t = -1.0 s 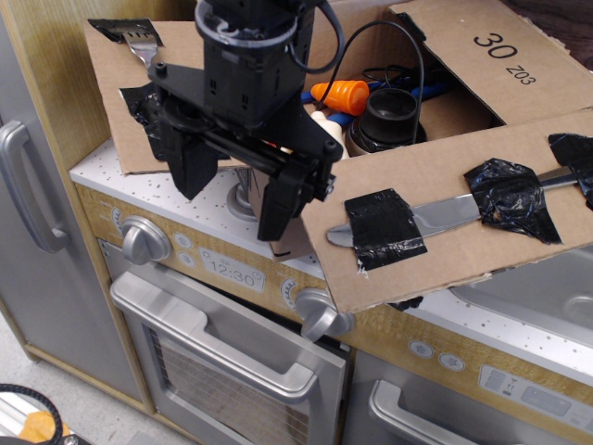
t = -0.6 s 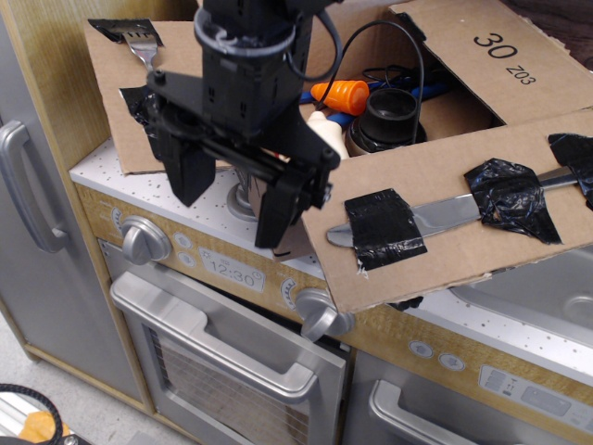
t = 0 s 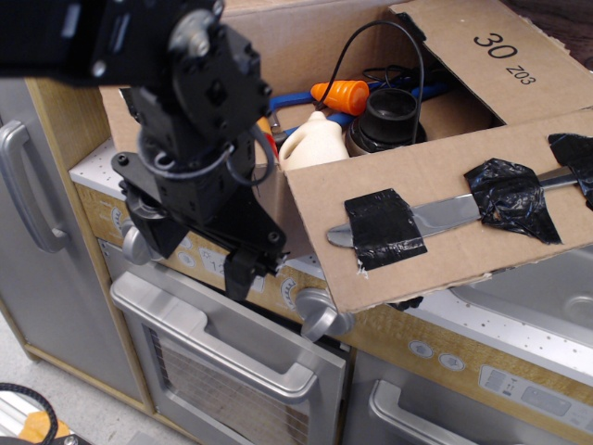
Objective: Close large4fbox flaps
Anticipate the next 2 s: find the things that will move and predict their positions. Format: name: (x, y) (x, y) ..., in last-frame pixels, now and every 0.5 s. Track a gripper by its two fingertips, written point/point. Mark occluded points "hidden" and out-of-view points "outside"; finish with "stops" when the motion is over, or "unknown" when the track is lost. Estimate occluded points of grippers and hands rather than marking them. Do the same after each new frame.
cardboard flap with taped fork: (172, 96) (179, 87) (211, 56) (247, 60) (283, 65)
black robot gripper: (169, 254)/(236, 298) (146, 226)/(208, 268) (174, 162)/(233, 211) (246, 128)/(306, 174) (317, 94)/(379, 137)

